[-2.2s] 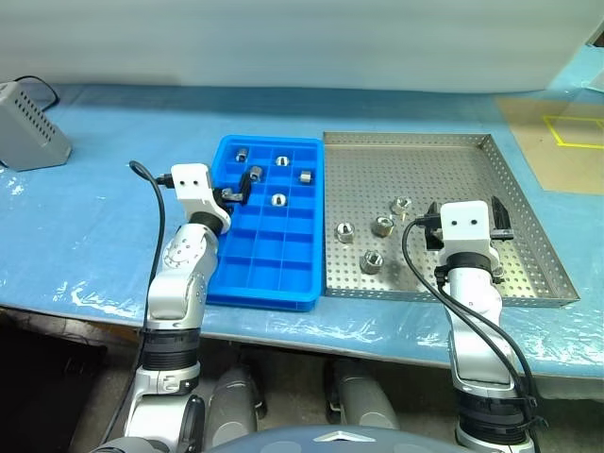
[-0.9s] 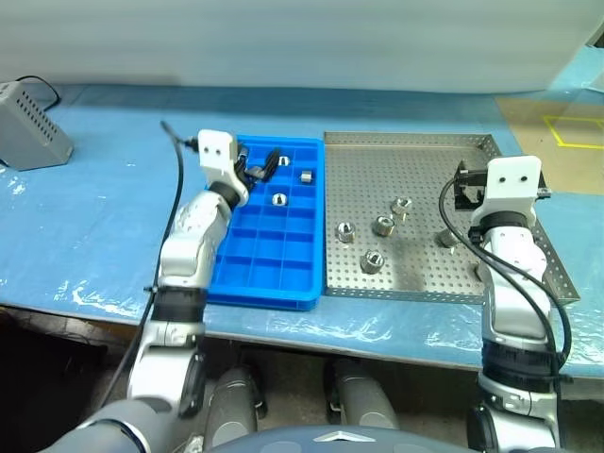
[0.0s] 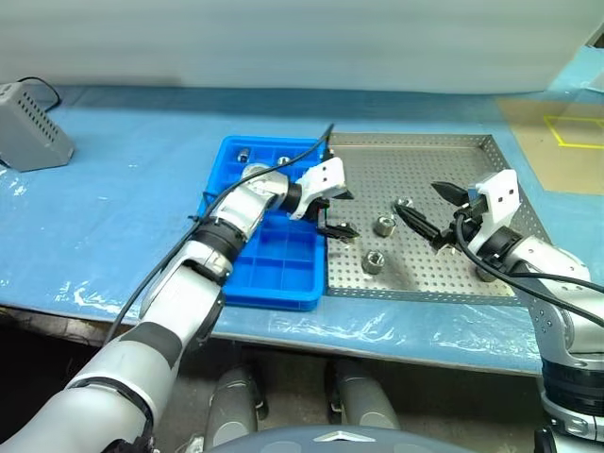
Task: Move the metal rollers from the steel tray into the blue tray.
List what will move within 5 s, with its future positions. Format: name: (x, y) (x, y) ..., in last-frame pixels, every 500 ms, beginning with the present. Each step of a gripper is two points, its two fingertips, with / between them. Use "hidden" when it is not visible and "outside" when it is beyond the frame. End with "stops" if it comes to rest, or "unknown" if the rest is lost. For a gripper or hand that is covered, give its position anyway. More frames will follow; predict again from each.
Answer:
metal roller: (347, 233) (337, 232) (326, 230) (313, 229) (304, 229) (300, 228) (300, 230) (296, 231) (271, 226) (247, 220) (242, 222)
metal roller: (373, 261) (363, 259) (352, 255) (339, 252) (332, 251) (331, 252) (331, 251) (336, 253) (365, 261) (393, 269) (400, 272)
metal roller: (384, 226) (373, 223) (359, 220) (344, 217) (335, 215) (335, 215) (334, 215) (333, 215) hidden hidden hidden
metal roller: (403, 206) (390, 203) (375, 199) (358, 194) (348, 192) (346, 192) (345, 192) (344, 192) hidden hidden hidden
metal roller: (450, 239) (438, 232) (422, 224) (405, 216) (396, 211) (396, 211) (394, 211) (394, 210) hidden hidden hidden
metal roller: (488, 271) hidden hidden hidden hidden hidden hidden hidden hidden (533, 298) (527, 295)
left gripper: (355, 197)/(360, 235) (352, 206)/(351, 240) (338, 217)/(330, 245) (324, 222)/(313, 247) (312, 220)/(303, 247) (305, 219)/(294, 248) (305, 222)/(293, 246) (301, 223)/(289, 246) (273, 218)/(270, 238) (244, 212)/(252, 230) (238, 213)/(254, 233)
right gripper: (394, 206)/(431, 184) (391, 212)/(430, 194) (385, 222)/(426, 206) (380, 227)/(422, 211) (376, 225)/(419, 209) (373, 225)/(414, 210) (373, 228)/(414, 211) (362, 228)/(401, 209) (331, 225)/(360, 198) (300, 222)/(319, 187) (289, 224)/(304, 186)

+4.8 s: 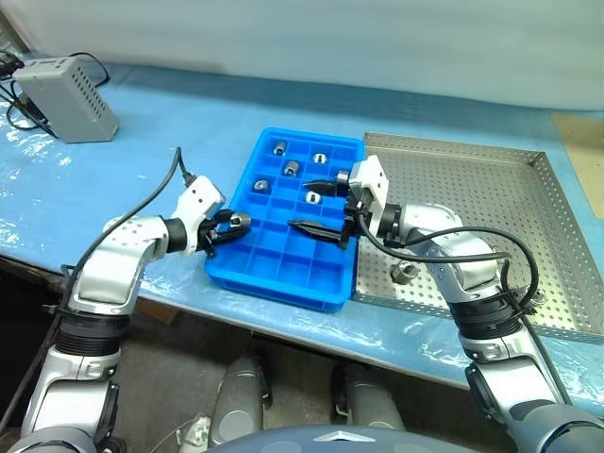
metal roller: (241, 221) (243, 223) (243, 222) (243, 220) (240, 220) (237, 220) (236, 206) (212, 226) (221, 240) (224, 234) (228, 238)
metal roller: (405, 273) (394, 270) (390, 270) (389, 270) (385, 269) (382, 268) (384, 268) (386, 269) (382, 267) (376, 265) (385, 266)
metal roller: hidden hidden (428, 212) (427, 212) (423, 211) (419, 210) (422, 210) (424, 211) (419, 210) (411, 208) (421, 210)
metal roller: (533, 298) (518, 290) (515, 288) (514, 287) (512, 284) (508, 282) (511, 283) (512, 285) (507, 282) hidden hidden
left gripper: (237, 212)/(250, 229) (240, 213)/(261, 239) (243, 210)/(263, 236) (234, 196)/(257, 223) (242, 206)/(261, 233) (240, 210)/(257, 227) (244, 196)/(258, 212) (223, 216)/(234, 232) (228, 230)/(241, 248) (227, 215)/(245, 243) (241, 181)/(261, 210)
right gripper: (288, 223)/(302, 184) (292, 226)/(307, 189) (294, 226)/(311, 191) (295, 226)/(314, 191) (299, 229)/(317, 193) (301, 228)/(319, 193) (299, 228)/(318, 193) (297, 230)/(314, 193) (297, 242)/(311, 202) (301, 237)/(316, 198) (310, 235)/(324, 197)

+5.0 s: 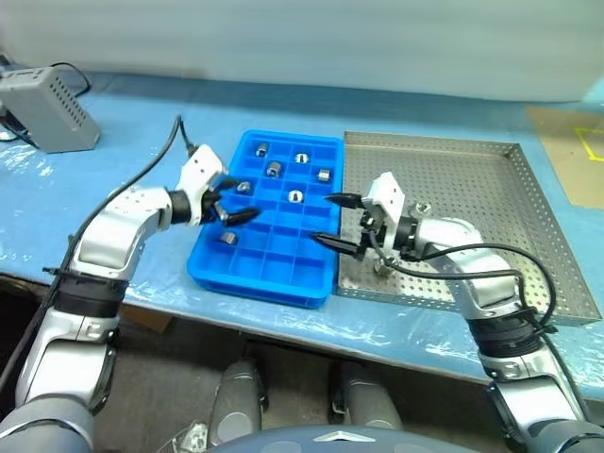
metal roller: (228, 238) (229, 240) hidden (192, 260) (181, 266) (176, 272) (173, 273) hidden (240, 238) stops
metal roller: (385, 266) (382, 266) (365, 259) (355, 255) (346, 252) (336, 245) (333, 233) (309, 185) (261, 190) (254, 199) (267, 206)
metal roller: hidden (397, 228) (375, 222) hidden hidden hidden (342, 216) (343, 216) (393, 229) (413, 233) (409, 232)
metal roller: (421, 210) (416, 210) (392, 201) (376, 196) (362, 193) (355, 192) (353, 192) (358, 193) hidden hidden hidden
metal roller: hidden hidden (441, 230) (425, 221) (411, 215) (403, 213) (401, 212) (407, 214) hidden hidden hidden
metal roller: hidden (503, 280) (481, 261) (463, 248) (449, 241) (442, 238) (441, 237) (446, 240) hidden hidden hidden
left gripper: (241, 181)/(261, 210) (320, 182)/(331, 219) (373, 223)/(371, 260) (375, 245)/(369, 278) (361, 242)/(360, 275) (356, 241)/(354, 261) (354, 229)/(354, 248) (332, 175)/(335, 197) (277, 177)/(285, 194) (266, 186)/(277, 201) (279, 190)/(289, 207)
right gripper: (310, 235)/(324, 197) (385, 229)/(411, 197) (426, 241)/(463, 212) (433, 251)/(474, 226) (434, 247)/(476, 223) (428, 244)/(468, 216) (420, 240)/(458, 212) (383, 208)/(415, 173) (318, 212)/(334, 172) (298, 214)/(310, 173) (304, 215)/(318, 175)

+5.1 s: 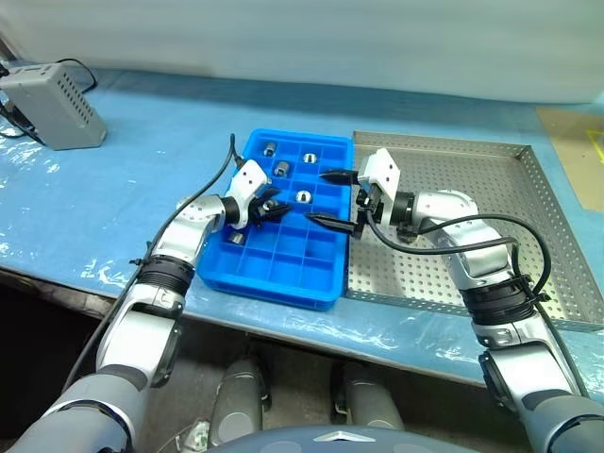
metal roller: (236, 238) (238, 238) hidden (193, 257) (186, 264) (184, 265) hidden (213, 246) hidden hidden (233, 238)
metal roller: (270, 208) (270, 213) hidden (227, 224) (214, 229) (213, 229) hidden hidden (272, 212) stops
metal roller: (409, 232) (411, 233) (393, 226) (364, 218) (353, 221) (348, 204) (311, 184) (262, 216) (255, 250) (257, 256) (256, 261)
metal roller: hidden hidden (412, 205) (378, 196) hidden hidden (361, 191) hidden hidden hidden (426, 210)
metal roller: hidden hidden (461, 239) (428, 222) (416, 216) (412, 214) (424, 221) (445, 232) hidden hidden (473, 246)
metal roller: hidden hidden (500, 273) (468, 250) (457, 243) (453, 240) (451, 239) hidden hidden hidden hidden
left gripper: (281, 191)/(292, 208) (302, 151)/(317, 171) (361, 181)/(373, 201) (375, 212)/(380, 226) (361, 213)/(370, 226) (359, 195)/(368, 209) (323, 174)/(334, 191) (275, 205)/(284, 223) (270, 239)/(277, 257) (275, 208)/(285, 232) (290, 182)/(303, 210)
right gripper: (305, 215)/(319, 176) (329, 203)/(346, 163) (387, 201)/(420, 168) (426, 223)/(469, 195) (428, 224)/(471, 197) (417, 218)/(458, 190) (370, 212)/(399, 178) (311, 221)/(320, 179) (305, 229)/(310, 188) (331, 206)/(344, 171) (364, 167)/(391, 141)

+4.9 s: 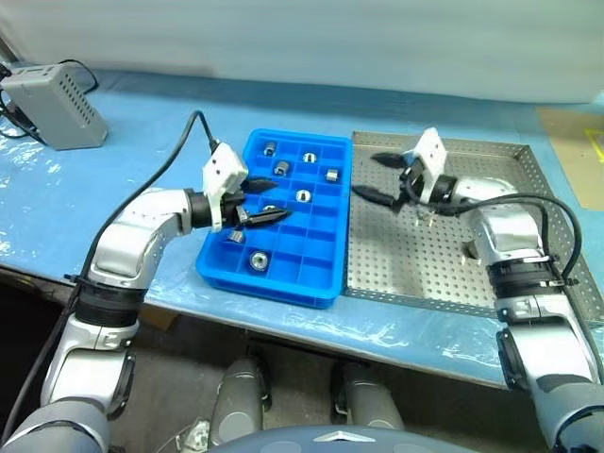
metal roller: (236, 236) (230, 239) (226, 239) (225, 240) (226, 240) (226, 240) (231, 238) (231, 238) (227, 239) (220, 242) (216, 243)
metal roller: (259, 260) (253, 262) (250, 263) (248, 263) (249, 263) (249, 262) (254, 261) (254, 261) (251, 263) (244, 265) (241, 266)
metal roller: (428, 211) (422, 209) (418, 207) (407, 203) (386, 196) (365, 190) (322, 198) (319, 223) (315, 221) (310, 221) (307, 221)
metal roller: (477, 248) (469, 245) (464, 243) (462, 243) hidden hidden (476, 244) (476, 244) hidden hidden (453, 234)
metal roller: hidden hidden (498, 277) (498, 277) hidden hidden (512, 282) (514, 282) hidden hidden (491, 267)
left gripper: (278, 184)/(291, 212) (302, 186)/(315, 213) (318, 190)/(330, 216) (315, 189)/(327, 216) (291, 184)/(303, 209) (266, 178)/(279, 203) (267, 189)/(281, 213) (274, 189)/(287, 212) (290, 189)/(303, 214) (308, 191)/(319, 216) (317, 193)/(329, 218)
right gripper: (351, 188)/(371, 157) (375, 181)/(402, 157) (388, 198)/(417, 178) (384, 206)/(410, 187) (367, 201)/(386, 184) (350, 196)/(362, 180) (311, 208)/(321, 189) (315, 212)/(327, 183) (371, 212)/(391, 186) (414, 229)/(437, 206) (437, 238)/(459, 218)

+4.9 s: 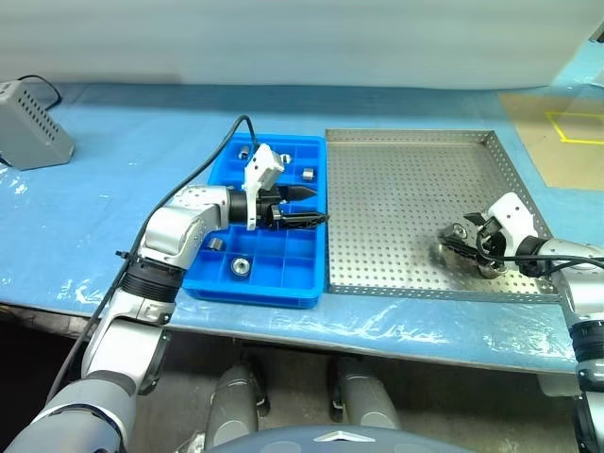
metal roller: (216, 243) (215, 244) (214, 244) (230, 240) (235, 238) hidden hidden hidden hidden hidden (210, 248)
metal roller: hidden hidden hidden (270, 211) (268, 212) (268, 212) (253, 215) (245, 218) stops
metal roller: (241, 266) (240, 267) (238, 267) (253, 262) (257, 260) (257, 262) (244, 265) (237, 268) stops
metal roller: (307, 221) (306, 221) (304, 222) (320, 221) (325, 221) (324, 223) (310, 221) (302, 221) stops
metal roller: (454, 234) (443, 226) (397, 207) (339, 239) (316, 265) (310, 277) (302, 275) (293, 274) stops
metal roller: (492, 267) (490, 266) (485, 263) hidden hidden (513, 285) (494, 272) (486, 264) (486, 263) (487, 263) (440, 232)
left gripper: (317, 193)/(329, 217) (313, 194)/(324, 219) (294, 200)/(305, 228) (267, 235)/(277, 265) (261, 246)/(270, 277) (275, 229)/(286, 257) (310, 228)/(319, 256) (319, 232)/(327, 260) (316, 232)/(324, 261) (317, 233)/(326, 261) (289, 220)/(297, 248)
right gripper: (439, 239)/(463, 216) (425, 230)/(438, 215) (384, 214)/(395, 196) (329, 249)/(331, 227) (312, 276)/(309, 245) (355, 253)/(360, 221) (448, 258)/(463, 230) (474, 269)/(494, 243) (471, 271)/(491, 247) (464, 270)/(480, 248) (419, 237)/(430, 219)

